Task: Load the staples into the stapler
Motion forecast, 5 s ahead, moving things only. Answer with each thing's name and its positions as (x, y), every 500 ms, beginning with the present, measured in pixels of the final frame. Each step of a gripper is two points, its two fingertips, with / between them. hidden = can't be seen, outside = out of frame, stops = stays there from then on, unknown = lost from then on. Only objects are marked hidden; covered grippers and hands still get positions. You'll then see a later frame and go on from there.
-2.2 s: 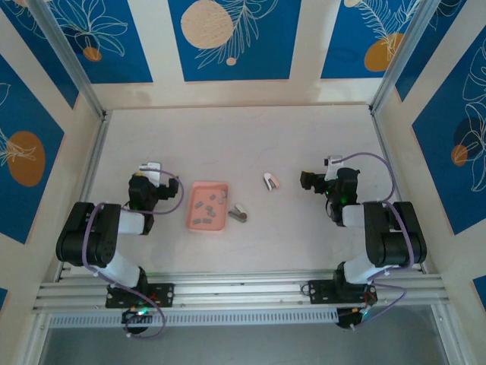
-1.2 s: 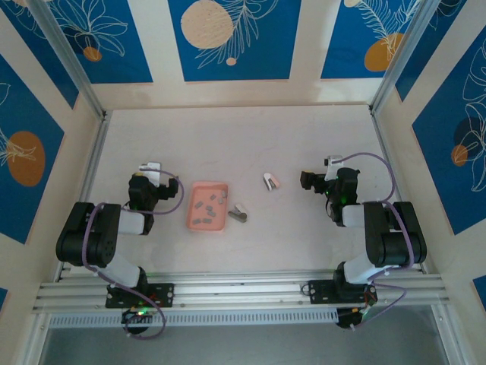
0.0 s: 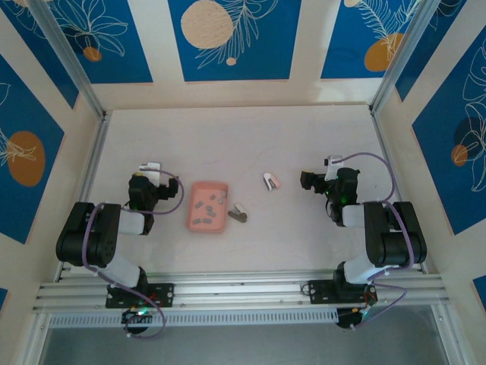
pink tray of staples: (208, 206) (208, 206) (208, 206) (208, 206) (208, 206) (198, 200) (193, 195) stops
robot's left gripper: (147, 174)/(173, 176) (149, 173)/(174, 176) (152, 151)/(176, 152) (168, 191)/(187, 185) (178, 209)/(192, 202) (177, 212)/(191, 203) (174, 201)/(189, 193) (176, 204)/(191, 196) (175, 205)/(191, 197) (175, 205)/(191, 197) (176, 199)/(190, 191)
robot's right gripper: (306, 171)/(330, 170) (306, 170)/(330, 170) (283, 145)/(307, 140) (226, 200)/(249, 201) (212, 223)/(230, 229) (198, 212)/(215, 218) (198, 191)/(214, 196) (222, 200)/(238, 196) (230, 218)/(242, 209) (230, 217)/(244, 205) (232, 217)/(246, 204)

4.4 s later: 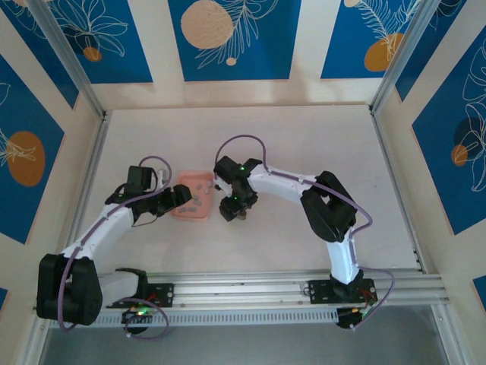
olive and white stapler: (238, 212) (238, 212) (238, 212) hidden hidden hidden hidden hidden hidden (233, 199) (235, 199)
robot's left gripper: (175, 205)/(191, 197) (176, 199)/(190, 191) (177, 199)/(189, 191) (182, 199)/(193, 192) (201, 187)/(208, 185) (220, 194)/(226, 194) (224, 191)/(226, 191) (224, 187)/(226, 188) (230, 186)/(231, 189) (232, 193)/(232, 197) (234, 195)/(234, 200)
robot's right gripper: (230, 216)/(242, 207) (232, 215)/(247, 202) (234, 218)/(244, 209) (241, 213)/(247, 208) (234, 206)/(238, 200) (224, 199)/(229, 192) (221, 200)/(225, 193) (222, 198)/(231, 185) (244, 201)/(250, 187) (239, 205)/(240, 193) (236, 205)/(235, 195)

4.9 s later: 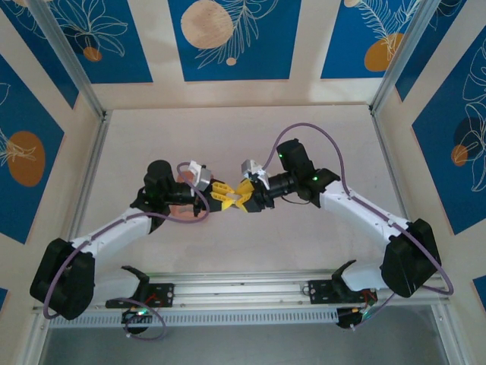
olive and white stapler: (234, 198) (239, 202) (241, 204) (241, 200) (238, 191) (240, 196) (242, 196) (244, 189) (247, 187) stops
robot's left gripper: (234, 195)/(233, 200) (235, 190)/(234, 201) (232, 195)/(232, 203) (232, 200)/(232, 202) (233, 204)/(233, 212) (230, 192)/(231, 203) (235, 193)/(235, 197) (242, 198)/(242, 203) (241, 189)/(242, 204) (248, 183)/(248, 195) (252, 184)/(251, 195)
robot's right gripper: (236, 205)/(235, 195) (239, 202)/(239, 198) (243, 203)/(244, 199) (243, 200)/(243, 196) (242, 189)/(242, 185) (246, 197)/(247, 193) (245, 194)/(246, 190) (240, 181)/(241, 177) (249, 180)/(249, 177) (247, 182)/(248, 179) (246, 184)/(246, 180)

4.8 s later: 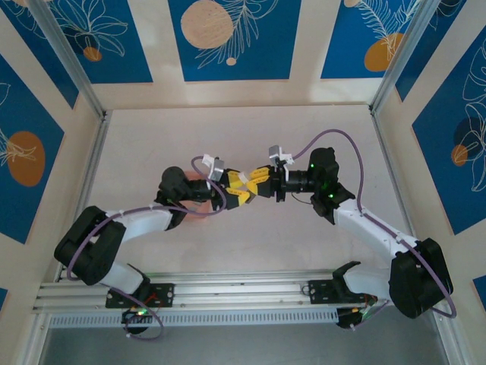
olive and white stapler: (248, 188) (247, 187) (245, 187) (237, 193) (235, 194) (241, 188) stops
robot's left gripper: (250, 182)/(249, 194) (254, 187)/(254, 195) (253, 185)/(253, 189) (229, 188)/(234, 188) (238, 194)/(243, 193) (239, 188)/(247, 188) (241, 178)/(256, 177) (238, 176)/(258, 176) (229, 177)/(249, 178) (220, 183)/(239, 182) (219, 185)/(238, 184)
robot's right gripper: (247, 183)/(247, 179) (245, 184)/(245, 180) (246, 181)/(248, 174) (266, 175)/(275, 177) (275, 184)/(285, 189) (276, 186)/(286, 191) (277, 186)/(289, 191) (276, 191)/(291, 197) (266, 184)/(284, 186) (263, 186)/(280, 182) (269, 188)/(278, 185)

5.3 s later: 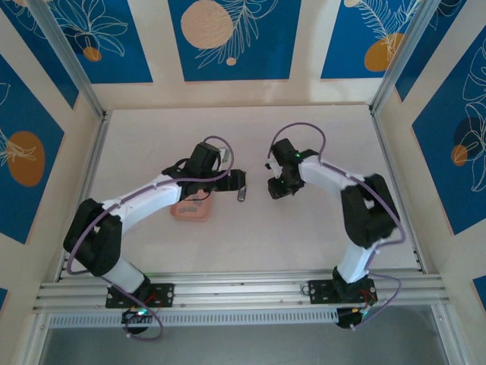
robot's left gripper: (225, 182)/(243, 180) (237, 189)/(250, 186) (236, 194)/(247, 192) (236, 197)/(246, 196) (236, 197)/(245, 196) (237, 200)/(244, 199) (242, 201)/(247, 200) (243, 201)/(247, 200) (246, 200)/(249, 202) (246, 202)/(247, 207) (246, 210)/(245, 216)
robot's right gripper: (275, 194)/(282, 191) (265, 211)/(270, 206) (250, 219)/(254, 213) (248, 217)/(252, 211) (248, 215)/(252, 209) (247, 211)/(251, 206) (248, 210)/(252, 205) (248, 210)/(252, 205) (247, 207)/(257, 194) (268, 207)/(275, 193) (263, 214)/(264, 198)

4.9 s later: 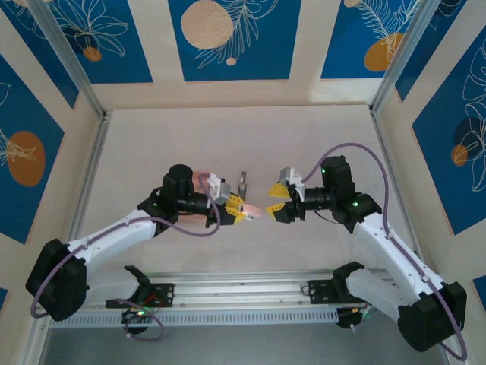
pink and white stapler: (251, 211) (250, 212) (250, 213) (251, 214) (249, 214) (242, 211) (237, 209) (238, 210) (243, 214) stops
robot's left gripper: (246, 209)/(245, 215) (246, 210)/(245, 217) (243, 199)/(244, 214) (223, 193)/(234, 203) (219, 201)/(230, 210) (228, 210)/(237, 219) (232, 210)/(239, 218) (220, 203)/(229, 210) (222, 204)/(232, 215) (236, 205)/(241, 221) (241, 213)/(242, 220)
robot's right gripper: (266, 210)/(268, 194) (253, 222)/(252, 209) (256, 211)/(256, 207) (260, 209)/(263, 208) (251, 216)/(254, 216) (241, 215)/(244, 216) (237, 211)/(240, 213) (241, 222)/(244, 223) (251, 218)/(253, 220) (250, 223)/(253, 224) (247, 225)/(250, 226)

